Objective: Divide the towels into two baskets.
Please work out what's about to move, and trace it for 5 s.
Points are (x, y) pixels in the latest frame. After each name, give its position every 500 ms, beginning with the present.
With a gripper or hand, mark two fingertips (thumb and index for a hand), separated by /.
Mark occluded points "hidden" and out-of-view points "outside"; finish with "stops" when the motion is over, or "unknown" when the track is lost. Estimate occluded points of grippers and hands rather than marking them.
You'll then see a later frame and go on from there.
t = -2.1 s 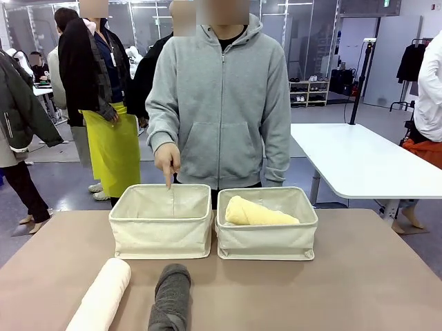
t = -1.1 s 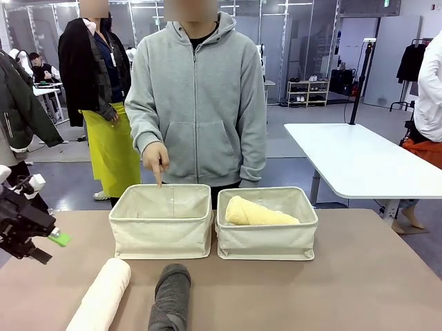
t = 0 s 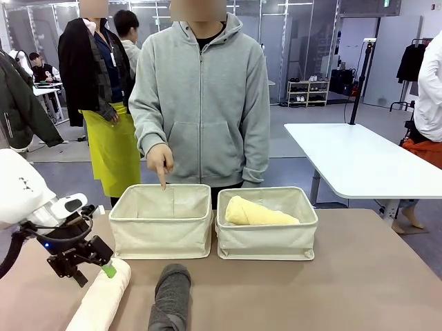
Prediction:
rolled pale pink towel: (99, 301) (102, 302) (104, 302) (95, 295) (73, 279) (70, 261) (81, 243) (137, 186) (161, 182) (170, 194) (173, 212)
human hand: (167, 174)/(164, 190) (170, 174)/(166, 191) (171, 175)/(168, 192) (172, 175)/(169, 192) (169, 175)/(165, 192) (163, 174)/(159, 191) (157, 174)/(153, 190) (150, 174)/(145, 190) (150, 169)/(145, 180) outside outside
robot's left gripper: (113, 276)/(86, 284) (119, 290)/(93, 296) (121, 296)/(108, 298) (118, 291)/(106, 293) (89, 274)/(81, 269) (90, 265)/(83, 258) (103, 246)/(99, 237) (153, 184)/(154, 174) (172, 183)/(174, 175) (176, 198)/(182, 180) (175, 199)/(180, 179)

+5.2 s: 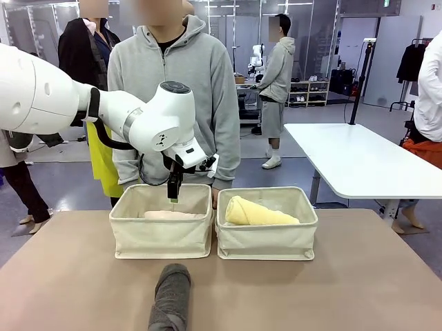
robot's left gripper: (175, 199)/(180, 179) (175, 200)/(181, 180) (175, 200)/(180, 180) (151, 192)/(151, 174) (94, 222)/(91, 212) (37, 258)/(43, 265) outside/(6, 280) (2, 272)/(12, 279) (0, 271)/(11, 280) (4, 271)/(14, 280) (84, 247)/(74, 258)

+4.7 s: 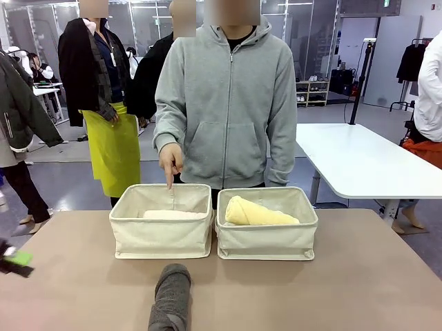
rolled dark gray towel: (171, 303) (171, 303) (171, 303) (171, 303) (174, 304) (177, 305) (164, 299) (126, 285) (116, 277) (123, 263) (143, 214)
human hand: (175, 173)/(169, 189) (166, 173)/(161, 189) (161, 175)/(156, 192) (162, 177)/(157, 195) (163, 177)/(158, 196) (163, 178)/(158, 196) (162, 177)/(157, 196) (162, 178)/(157, 196) (163, 179)/(159, 197) (163, 179)/(159, 197) (166, 177)/(162, 194)
robot's left gripper: (30, 264)/(32, 274) (112, 244)/(96, 256) (157, 259)/(134, 269) (179, 280)/(152, 291) (187, 290)/(161, 303) (188, 297)/(175, 304) (189, 293)/(177, 297) (147, 281)/(138, 276) (132, 277)/(132, 263) (136, 271)/(136, 257) (150, 206)/(154, 194)

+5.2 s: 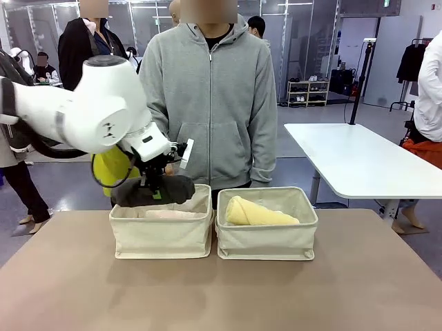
rolled dark gray towel: (153, 192) (160, 200) (165, 206) hidden hidden hidden hidden hidden hidden hidden hidden
robot's left gripper: (159, 196)/(162, 185) (170, 200)/(173, 190) (168, 213)/(173, 194) (168, 209)/(173, 189) (167, 204)/(171, 183) (169, 207)/(173, 185) (169, 204)/(173, 183) (147, 194)/(145, 179) (82, 219)/(85, 216) (5, 241)/(17, 251) (1, 244)/(12, 255)

